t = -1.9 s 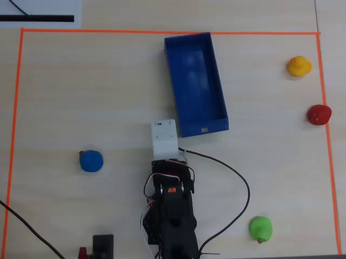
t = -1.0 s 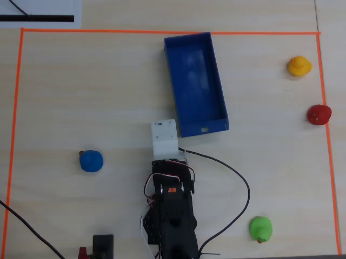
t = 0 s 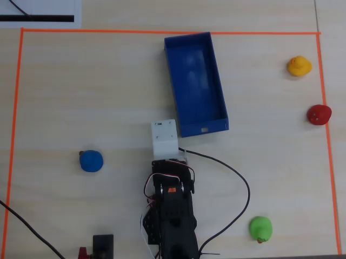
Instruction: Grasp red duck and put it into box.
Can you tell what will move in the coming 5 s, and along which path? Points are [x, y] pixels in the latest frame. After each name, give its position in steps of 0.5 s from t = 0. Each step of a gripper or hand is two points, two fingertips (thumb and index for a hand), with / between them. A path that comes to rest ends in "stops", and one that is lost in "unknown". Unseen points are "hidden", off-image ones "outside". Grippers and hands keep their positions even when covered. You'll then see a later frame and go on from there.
human hand: outside outside outside outside outside outside outside outside [0, 164]/[2, 143] [0, 160]/[4, 139] [0, 155]/[6, 135]
gripper: [169, 161]/[168, 161] [169, 161]/[168, 161] [169, 161]/[168, 161] [172, 144]/[172, 144] [248, 79]/[248, 78] [327, 92]/[321, 81] outside/[337, 69] [338, 113]/[325, 94] [328, 117]/[314, 98] [339, 112]/[325, 93] [339, 119]/[324, 100]

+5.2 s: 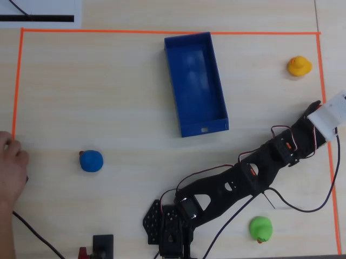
red duck: [319, 115] hidden hidden [289, 91] [223, 85] [195, 86] hidden [187, 93] stops
gripper: [339, 119]/[328, 104] [336, 119]/[334, 117] [332, 103]/[330, 101] [307, 89]/[305, 86] [229, 76]/[227, 74] [206, 77]/[203, 75] [203, 71]/[200, 70] [203, 70]/[190, 64] [189, 82]/[189, 82] [170, 148]/[170, 148] [168, 157]/[168, 157]

